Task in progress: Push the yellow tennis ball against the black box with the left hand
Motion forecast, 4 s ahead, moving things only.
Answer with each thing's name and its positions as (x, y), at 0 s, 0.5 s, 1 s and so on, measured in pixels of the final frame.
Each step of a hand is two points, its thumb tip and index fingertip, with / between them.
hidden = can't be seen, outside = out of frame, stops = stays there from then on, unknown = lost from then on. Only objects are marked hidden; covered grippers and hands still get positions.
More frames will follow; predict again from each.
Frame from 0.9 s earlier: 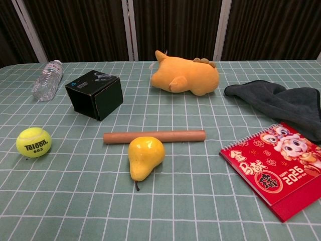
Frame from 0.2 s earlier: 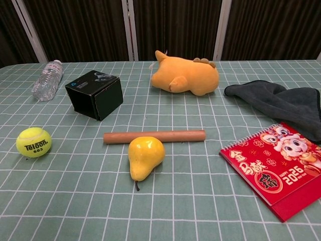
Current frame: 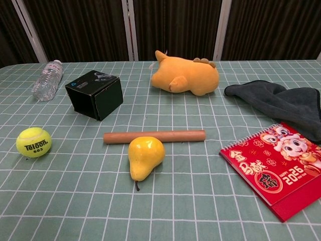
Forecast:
yellow tennis ball: (34, 143) (34, 143) (47, 136) (54, 129) (69, 122) (82, 115) (89, 104) (93, 98) (92, 98)
left robot hand: outside (0, 198)/(5, 182) (21, 180)/(23, 177) (33, 167)/(40, 161) (48, 154)/(57, 147) (59, 146)/(70, 136) (67, 136)/(86, 116) (66, 132)/(88, 104) (50, 144)/(79, 108)

